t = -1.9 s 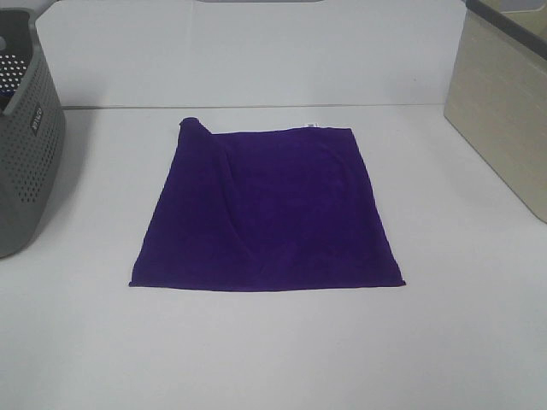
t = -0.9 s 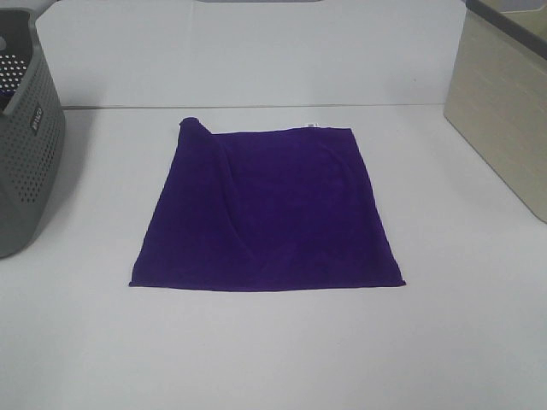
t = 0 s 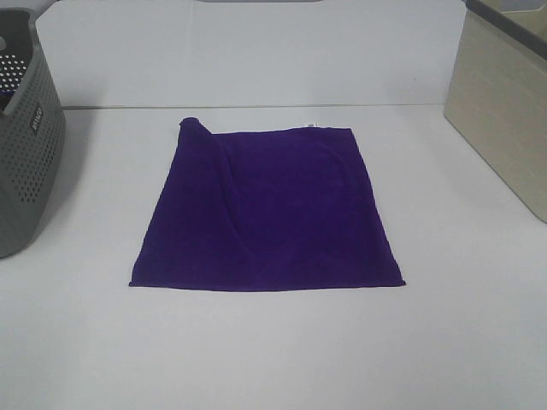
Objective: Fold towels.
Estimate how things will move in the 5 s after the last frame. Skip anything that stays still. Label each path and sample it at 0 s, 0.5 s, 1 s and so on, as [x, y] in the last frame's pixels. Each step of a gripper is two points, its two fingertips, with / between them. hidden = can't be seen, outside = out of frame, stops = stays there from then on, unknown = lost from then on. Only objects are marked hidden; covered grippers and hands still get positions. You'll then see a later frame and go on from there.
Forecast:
left gripper: outside outside outside outside outside outside outside [96, 230]/[34, 244] [150, 240]/[91, 256] [147, 251]/[89, 269] [148, 253]/[89, 271]
right gripper: outside outside outside outside outside outside outside [446, 166]/[493, 192] [418, 206]/[449, 243] [418, 210]/[451, 245] [413, 232]/[445, 266]

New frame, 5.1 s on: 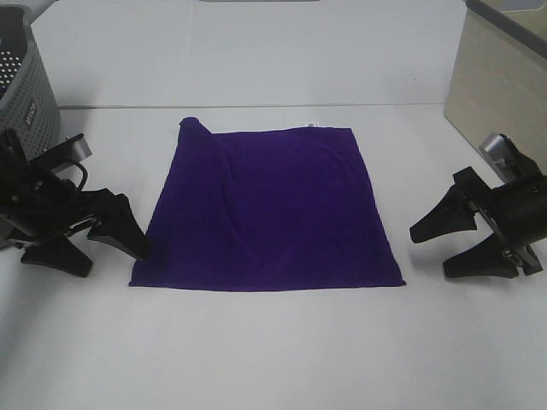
purple towel: [268, 212] [268, 212] [268, 211] [268, 210] [268, 204] [271, 183] [270, 167] [273, 167] [273, 172] stops
left gripper: [148, 253]/[89, 271] [149, 251]/[90, 270] [169, 263]/[131, 277] [190, 277]/[175, 284] [190, 267]/[182, 273] [177, 211]/[169, 217] [190, 155]/[182, 160] [202, 146]/[193, 150] [206, 151]/[196, 155] [213, 155]/[168, 157] [188, 141]/[130, 145]
right gripper: [412, 236]/[444, 270] [408, 238]/[440, 274] [381, 252]/[403, 275] [353, 266]/[363, 275] [345, 253]/[352, 259] [352, 191]/[359, 197] [341, 125]/[348, 130] [336, 122]/[345, 126] [333, 142]/[341, 145] [325, 143]/[371, 149] [336, 113]/[390, 119]

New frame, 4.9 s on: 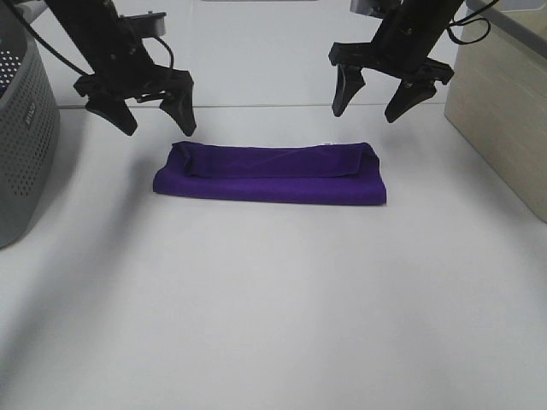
purple towel: [272, 174] [272, 174] [272, 174] [286, 174] [291, 174] [254, 160] [278, 166] [287, 167] [300, 168] [305, 169] [305, 169]
left gripper: [190, 133]/[131, 133] [185, 164]/[129, 177] [186, 163]/[133, 180] [235, 158]/[186, 169] [225, 170]/[206, 174] [187, 129]/[178, 130] [260, 137]/[252, 138] [294, 141]/[286, 142] [352, 132]/[317, 140] [331, 119]/[291, 124] [191, 49]/[135, 49]
right gripper: [337, 114]/[390, 120] [335, 108]/[389, 116] [334, 108]/[388, 116] [334, 108]/[387, 116] [332, 107]/[385, 116] [339, 67]/[395, 77] [354, 18]/[414, 29] [357, 8]/[418, 20] [356, 4]/[417, 17] [358, 0]/[419, 12] outside

